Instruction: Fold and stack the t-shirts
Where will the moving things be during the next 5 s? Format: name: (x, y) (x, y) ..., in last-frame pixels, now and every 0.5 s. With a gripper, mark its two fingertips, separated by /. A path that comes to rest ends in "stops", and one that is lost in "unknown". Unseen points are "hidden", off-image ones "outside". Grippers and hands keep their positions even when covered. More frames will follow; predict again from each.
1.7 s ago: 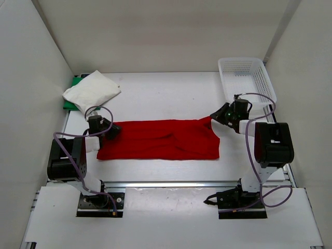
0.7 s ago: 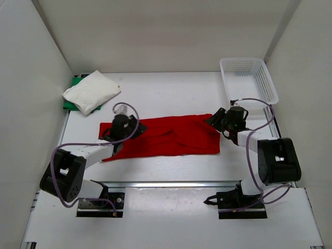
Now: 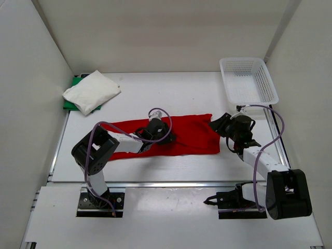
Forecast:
robot's left gripper: (172, 139)/(176, 138) (174, 140)/(177, 139) (176, 141)/(179, 139) (177, 140)/(177, 140) (173, 138)/(173, 138) (167, 140)/(167, 140) (167, 139)/(167, 139) (166, 140)/(166, 140) stops
robot's right gripper: (209, 123)/(212, 125) (208, 125)/(211, 127) (207, 125)/(210, 127) (207, 126)/(210, 128) (210, 129)/(213, 131) (205, 120)/(208, 123) (202, 114)/(205, 116) (206, 108)/(206, 109) (208, 106)/(211, 109) (202, 116)/(205, 118) (207, 114)/(212, 117)

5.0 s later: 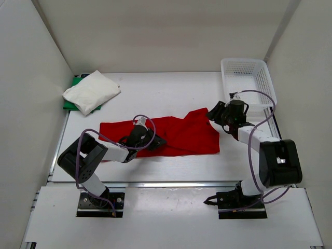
robot's left gripper: (165, 142)/(166, 141) (162, 144)/(164, 142) (156, 143)/(158, 141) (143, 146)/(144, 144) (145, 136)/(147, 134) (137, 130)/(139, 127) (126, 130)/(127, 128) (130, 127)/(132, 125) (141, 146)/(143, 144) (132, 149)/(134, 147) (142, 145)/(147, 144)
robot's right gripper: (207, 114)/(212, 117) (202, 125)/(205, 128) (201, 124)/(202, 125) (207, 122)/(208, 123) (207, 120)/(211, 123) (203, 108)/(206, 109) (211, 110)/(212, 111) (210, 107)/(215, 110) (197, 132)/(198, 133) (210, 143)/(211, 144) (200, 139)/(202, 139)

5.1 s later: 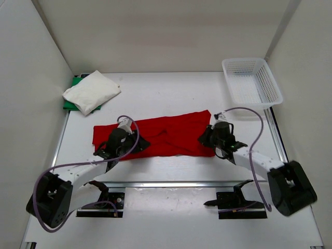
red t-shirt: (158, 137) (155, 126) (153, 122) (153, 121) (153, 121) (150, 121) (152, 120) (155, 119) (173, 126) (179, 128) (179, 128)
robot's left gripper: (145, 145)/(150, 143) (150, 145)/(161, 144) (151, 148)/(156, 148) (144, 144)/(150, 143) (149, 146)/(154, 145) (150, 147)/(155, 147) (149, 145)/(155, 144) (141, 138)/(147, 136) (144, 141)/(151, 141) (146, 162)/(154, 163) (149, 171)/(157, 173)
robot's right gripper: (198, 138)/(199, 139) (186, 120)/(187, 120) (181, 77)/(183, 78) (163, 99)/(165, 99) (198, 129)/(199, 129) (189, 112)/(190, 112) (178, 122)/(184, 122) (148, 141)/(153, 141) (178, 142)/(179, 143) (199, 152)/(204, 154) (195, 176)/(200, 178)

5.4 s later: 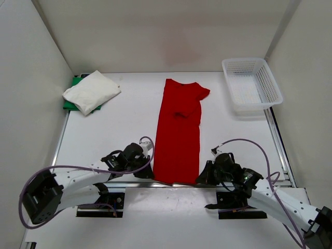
red t-shirt: (179, 130) (181, 134) (183, 125) (184, 119) (184, 119) (182, 121) (177, 127) stops
robot's left gripper: (154, 176)/(154, 176) (150, 170)/(150, 170) (159, 136)/(159, 136) (163, 116)/(163, 116) (158, 117)/(162, 116) (164, 146)/(166, 145) (160, 147)/(163, 146) (159, 148)/(163, 147) (159, 148)/(162, 147) (159, 148)/(162, 147) (157, 146)/(161, 145)
robot's right gripper: (196, 182)/(197, 182) (191, 181)/(192, 181) (207, 149)/(208, 149) (207, 121)/(208, 122) (204, 117)/(206, 117) (199, 146)/(200, 146) (202, 113)/(207, 115) (199, 104)/(203, 107) (196, 106)/(197, 107) (180, 97)/(181, 97) (182, 105)/(186, 105)

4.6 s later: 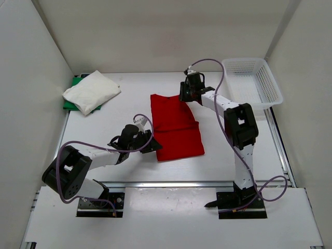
red t-shirt: (175, 128) (176, 128) (176, 128) (175, 127) (175, 126) (175, 126) (175, 127) (172, 137) (172, 123) (168, 110) (168, 109)
robot's left gripper: (159, 147)/(162, 147) (157, 145)/(161, 144) (157, 146)/(161, 145) (156, 147)/(159, 146) (151, 152)/(155, 151) (155, 157)/(161, 157) (162, 159)/(162, 159) (153, 167)/(153, 167) (149, 120)/(149, 120) (142, 101)/(143, 100) (149, 98)/(151, 96)
robot's right gripper: (179, 99)/(182, 99) (186, 103)/(191, 103) (188, 96)/(195, 97) (187, 94)/(191, 95) (194, 103)/(203, 105) (202, 144)/(209, 147) (202, 149)/(203, 150) (197, 164)/(198, 164) (197, 109)/(199, 109) (183, 86)/(185, 87) (186, 80)/(187, 80)

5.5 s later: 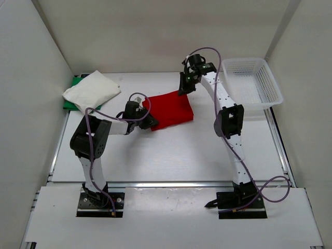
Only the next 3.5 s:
red t-shirt: (168, 109) (167, 112) (166, 114) (166, 114) (169, 108) (148, 77) (88, 85) (87, 87)
robot's left gripper: (156, 123)/(158, 122) (154, 129)/(156, 128) (150, 131)/(153, 129) (140, 127)/(148, 121) (156, 113)/(156, 113) (140, 66)/(140, 66) (78, 110)/(84, 98) (119, 112)/(131, 105)
robot's right gripper: (178, 95)/(179, 95) (181, 106)/(182, 107) (183, 121)/(184, 121) (176, 108)/(183, 109) (182, 120)/(189, 122) (186, 129)/(192, 131) (177, 138)/(182, 138) (175, 147)/(186, 145)

